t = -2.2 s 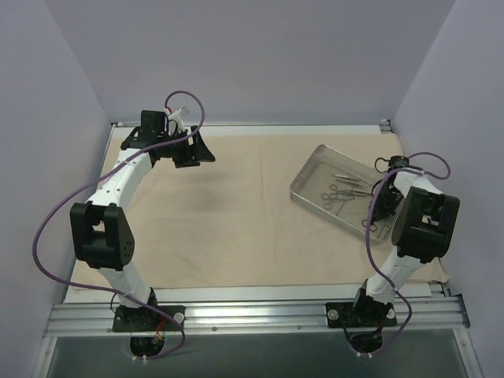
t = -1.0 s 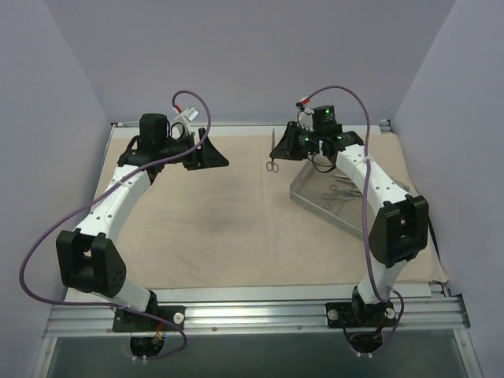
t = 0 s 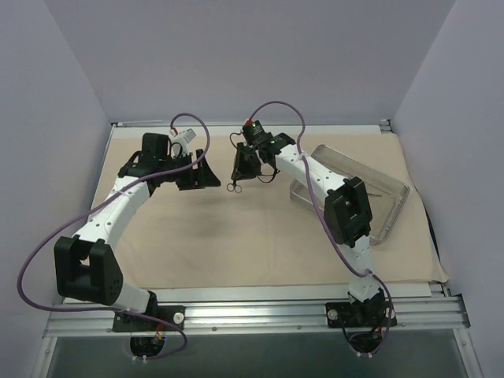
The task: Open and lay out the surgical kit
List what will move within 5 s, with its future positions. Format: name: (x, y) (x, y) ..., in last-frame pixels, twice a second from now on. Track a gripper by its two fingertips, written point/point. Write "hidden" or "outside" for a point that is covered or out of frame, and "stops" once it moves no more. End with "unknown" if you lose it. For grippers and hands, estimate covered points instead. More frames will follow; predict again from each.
steel scissors: (235, 174) (234, 172) (233, 169) (234, 167) (236, 165) (238, 164) (237, 167) stops
robot's left gripper: (206, 185)/(220, 183) (218, 187)/(228, 185) (226, 182)/(229, 181) (230, 180)/(230, 180) (234, 176)/(234, 176) (238, 172)/(238, 172) (236, 176)/(236, 176) (229, 180)/(237, 175) (210, 181)/(223, 177) (195, 171)/(209, 170) (193, 178)/(207, 178)
robot's right gripper: (233, 177)/(237, 178) (230, 175)/(234, 175) (229, 173)/(233, 173) (230, 170)/(240, 171) (297, 158)/(309, 162) (326, 167)/(339, 172) (329, 167)/(341, 173) (329, 167)/(341, 173) (340, 170)/(356, 180) (347, 188)/(356, 197) (345, 195)/(353, 202)

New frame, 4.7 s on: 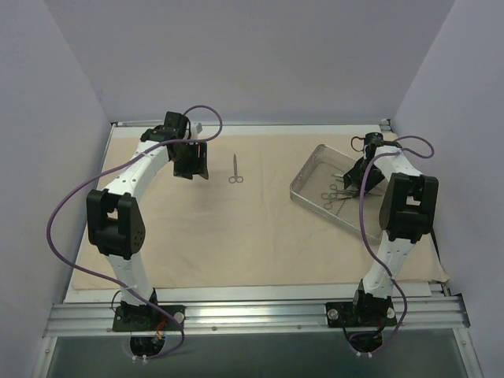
ring-handled steel forceps: (339, 199) (339, 201) (339, 203) (340, 204) (340, 204) (340, 204) (340, 204) (340, 204) (342, 204) stops
robot's left gripper: (193, 178)/(208, 177) (193, 178)/(207, 178) (191, 178)/(206, 177) (211, 170)/(223, 168) (215, 170)/(227, 168) (214, 170)/(225, 168) (213, 170)/(224, 168) (210, 171)/(221, 168) (209, 172)/(220, 169) (209, 173)/(220, 170) (214, 172)/(225, 168)
robot's right gripper: (347, 189)/(354, 197) (346, 196)/(352, 202) (349, 198)/(351, 200) (355, 181)/(357, 182) (341, 189)/(350, 194) (341, 194)/(350, 199) (344, 198)/(352, 202) (347, 195)/(355, 198) (349, 194)/(354, 196) (352, 193)/(354, 194) (357, 181)/(360, 183)

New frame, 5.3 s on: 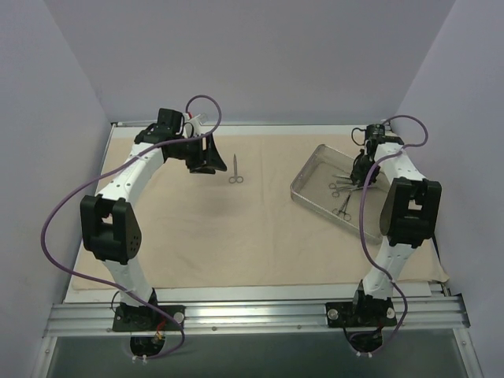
ring-handled steel forceps: (345, 207) (345, 207) (346, 207) (347, 207) (346, 207) (346, 207) (346, 207) (343, 204) (347, 198) (349, 191) (347, 190)
robot's left gripper: (216, 172)/(227, 168) (216, 172)/(227, 169) (216, 172)/(226, 169) (215, 172)/(226, 169) (215, 172)/(226, 169) (215, 172)/(225, 169) (214, 172)/(224, 168) (213, 172)/(223, 168) (218, 173)/(228, 169) (236, 174)/(247, 172) (287, 169)/(299, 171)
robot's right gripper: (355, 184)/(359, 186) (353, 192)/(357, 194) (351, 193)/(356, 195) (350, 193)/(355, 195) (346, 192)/(351, 194) (344, 190)/(350, 192) (345, 191)/(350, 192) (346, 190)/(348, 191) (349, 178)/(352, 179) (349, 171)/(351, 172) (348, 171)/(350, 172)

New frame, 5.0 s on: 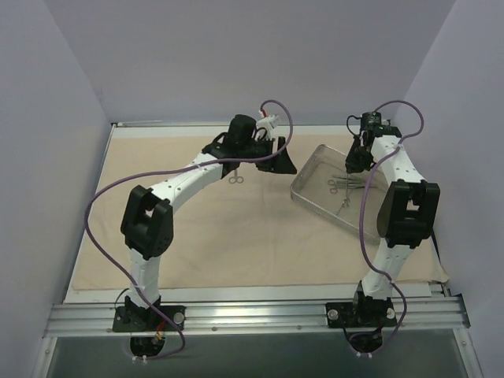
ring-handled steel forceps: (347, 190) (347, 194) (347, 196) (344, 192) (339, 183) (252, 123) (221, 158) (219, 164) (219, 167) stops
robot's left gripper: (284, 168)/(296, 170) (327, 177)/(340, 183) (337, 191)/(349, 198) (344, 197)/(346, 198) (344, 189)/(344, 189) (266, 121)/(266, 121) (226, 161)/(226, 161) (222, 168)/(222, 168) (225, 169)/(225, 169) (225, 174)/(225, 174) (224, 174)/(225, 173)
robot's right gripper: (348, 171)/(350, 172) (351, 175)/(353, 177) (350, 176)/(352, 177) (350, 177)/(353, 178) (357, 152)/(372, 163) (357, 149)/(375, 162) (345, 158)/(364, 169) (340, 163)/(358, 174) (338, 165)/(356, 175) (337, 166)/(356, 177) (333, 168)/(352, 179)

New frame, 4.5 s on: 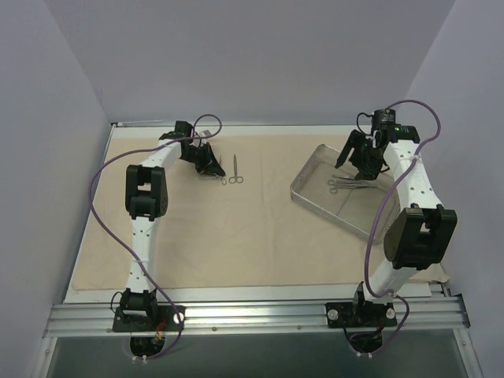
ring-handled steel forceps: (343, 185) (343, 185) (343, 185) (343, 185) (343, 185) (343, 185) (343, 185) (343, 185) (342, 186) (337, 188) (332, 183)
robot's left gripper: (225, 174)/(225, 174) (224, 173)/(225, 173) (222, 174)/(226, 171) (218, 173)/(224, 170) (214, 172)/(221, 170) (199, 158)/(209, 155) (198, 174)/(208, 171) (197, 170)/(207, 167) (197, 170)/(206, 167) (196, 170)/(206, 167) (214, 164)/(222, 162)
robot's right gripper: (337, 167)/(356, 177) (333, 169)/(352, 179) (331, 170)/(350, 181) (330, 170)/(348, 181) (329, 171)/(347, 181) (333, 176)/(346, 182) (332, 179)/(343, 189) (332, 176)/(343, 190) (336, 185)/(341, 190) (333, 195)/(337, 197) (327, 186)/(331, 189)

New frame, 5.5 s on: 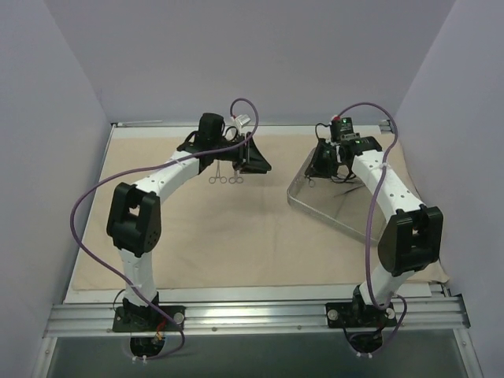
ring-handled steel forceps: (313, 171) (291, 163) (278, 187) (273, 197) (273, 197) (273, 197) (275, 195) (275, 191) stops
robot's left gripper: (266, 170)/(270, 167) (281, 176)/(285, 173) (275, 179)/(279, 176) (222, 168)/(231, 165) (209, 177)/(218, 174) (208, 177)/(217, 175) (209, 177)/(217, 174) (229, 182)/(237, 180) (229, 184)/(238, 182) (223, 182)/(231, 180) (223, 182)/(231, 179)
robot's right gripper: (307, 173)/(311, 174) (287, 170)/(291, 171) (285, 169)/(287, 170) (265, 182)/(273, 183) (266, 185)/(274, 185) (270, 190)/(278, 190) (274, 188)/(277, 188) (268, 170)/(270, 171) (268, 179)/(277, 179) (271, 182)/(279, 182) (274, 183)/(277, 183)

